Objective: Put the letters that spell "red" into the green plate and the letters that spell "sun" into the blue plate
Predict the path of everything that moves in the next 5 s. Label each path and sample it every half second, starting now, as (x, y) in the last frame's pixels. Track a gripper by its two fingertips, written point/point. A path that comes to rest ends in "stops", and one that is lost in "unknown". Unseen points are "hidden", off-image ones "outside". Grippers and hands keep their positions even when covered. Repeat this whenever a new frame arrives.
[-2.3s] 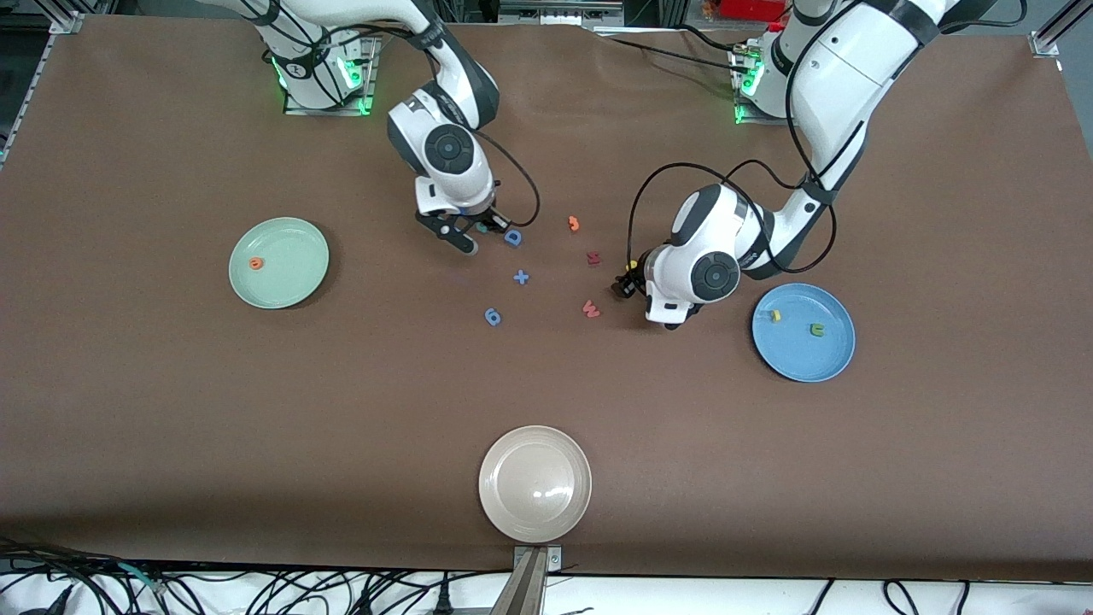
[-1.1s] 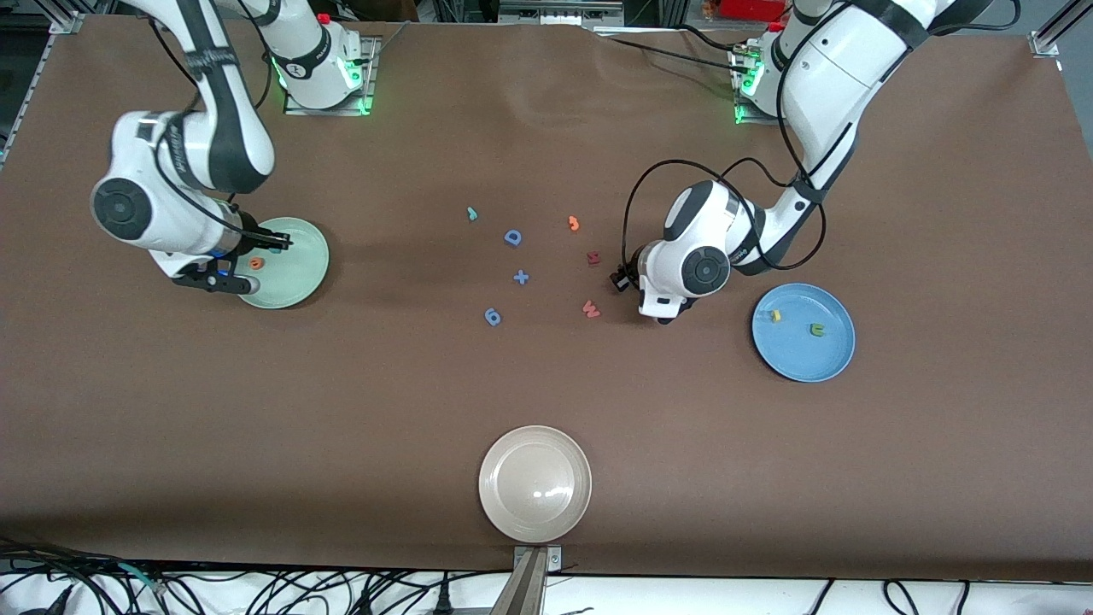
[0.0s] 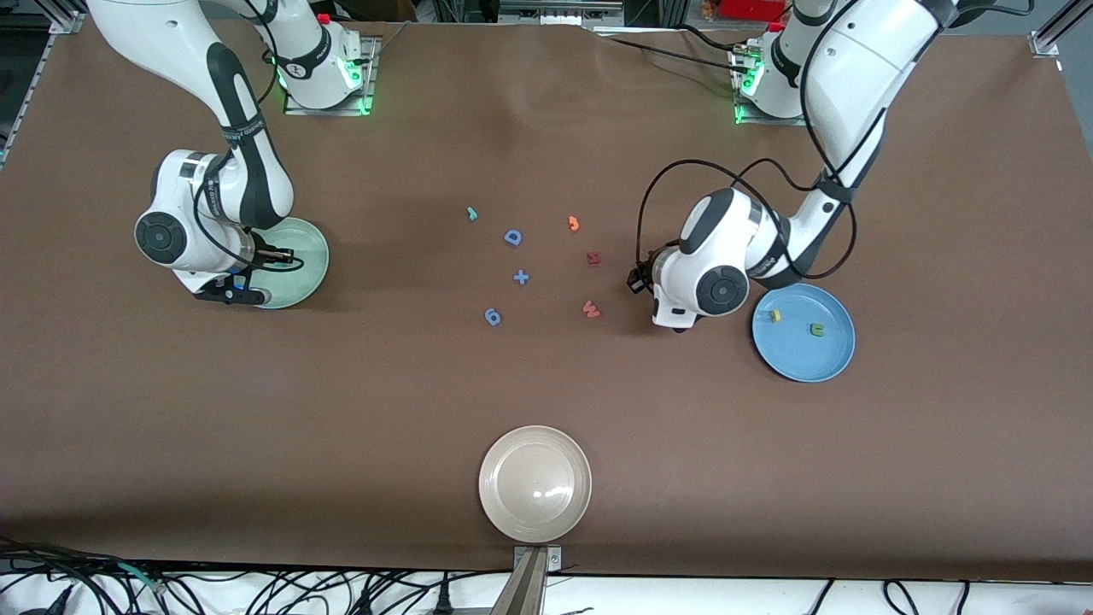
robot's left gripper: (639, 263)/(649, 255) (702, 287)/(715, 280) (779, 304)/(793, 299) (777, 304)/(793, 299) (766, 309)/(809, 296) (765, 311)/(811, 298) (783, 303)/(838, 298) (842, 238)/(912, 234) (854, 229)/(922, 237) (863, 207)/(931, 219) (866, 202)/(934, 214)
robot's right gripper: (271, 256)/(284, 258) (252, 260)/(291, 262) (214, 237)/(262, 237) (181, 216)/(234, 218) (285, 195)/(342, 204) (408, 190)/(460, 203) (452, 213)/(496, 221) (443, 210)/(484, 213) (446, 218)/(485, 223) (452, 210)/(490, 216) (464, 212)/(483, 215)

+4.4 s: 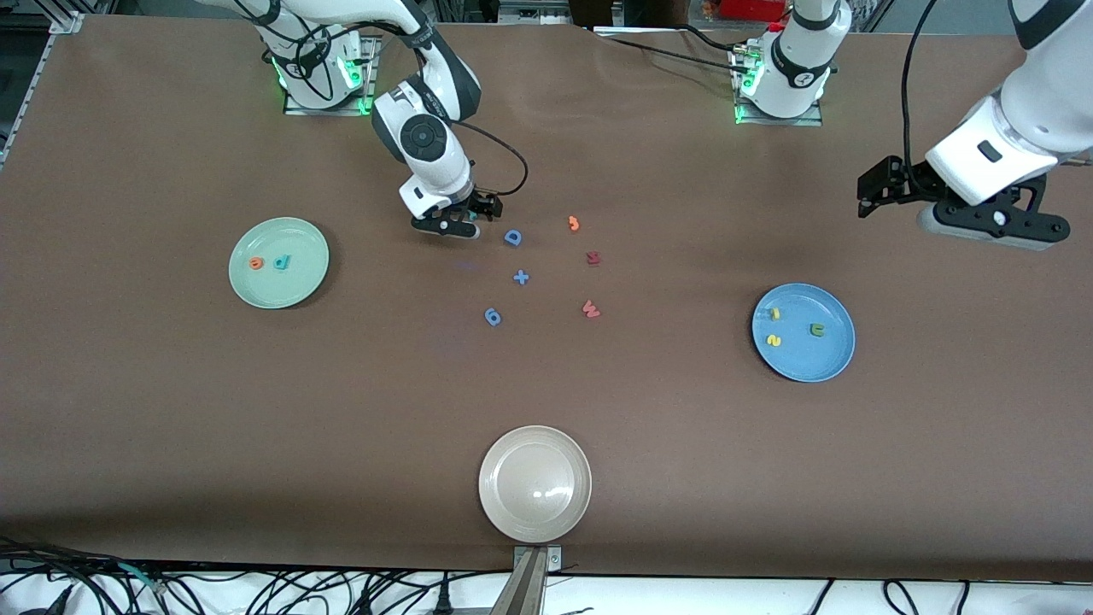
robot's right gripper: (451, 211)/(490, 217) (463, 212)/(484, 215) (470, 213)/(477, 214) (426, 225)/(433, 226) (344, 216)/(352, 218) (272, 237)/(281, 238) (275, 257)/(283, 258) (286, 266)/(294, 267) (299, 267)/(316, 269) (276, 267)/(322, 272) (205, 239)/(259, 245)

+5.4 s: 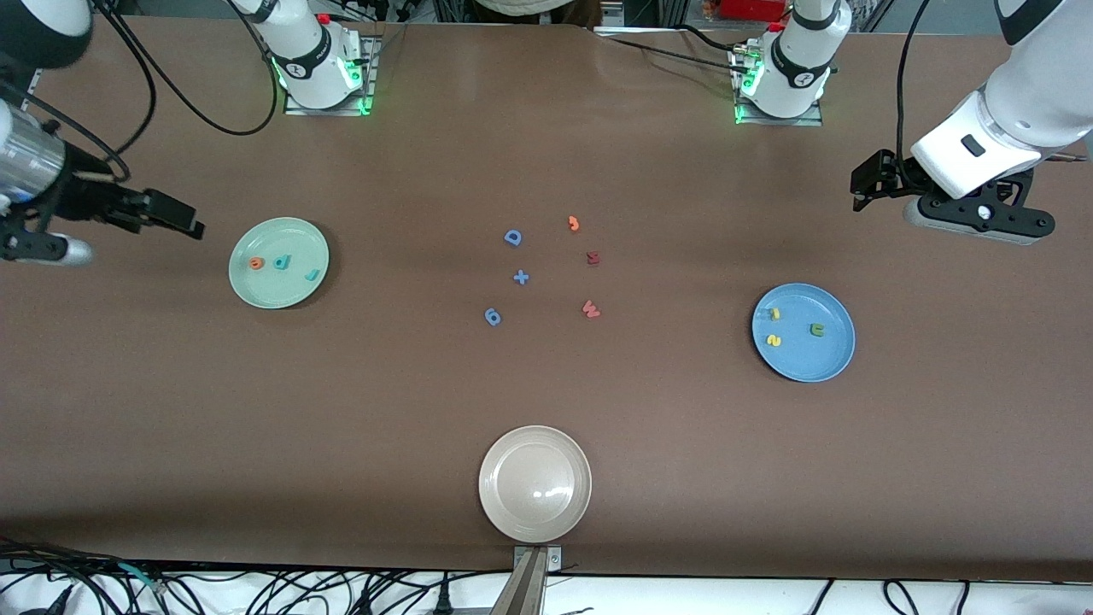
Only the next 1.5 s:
robot's right gripper: (143, 228)/(200, 233) (94, 215)/(160, 219) (59, 209)/(130, 210) (70, 220)/(134, 220)

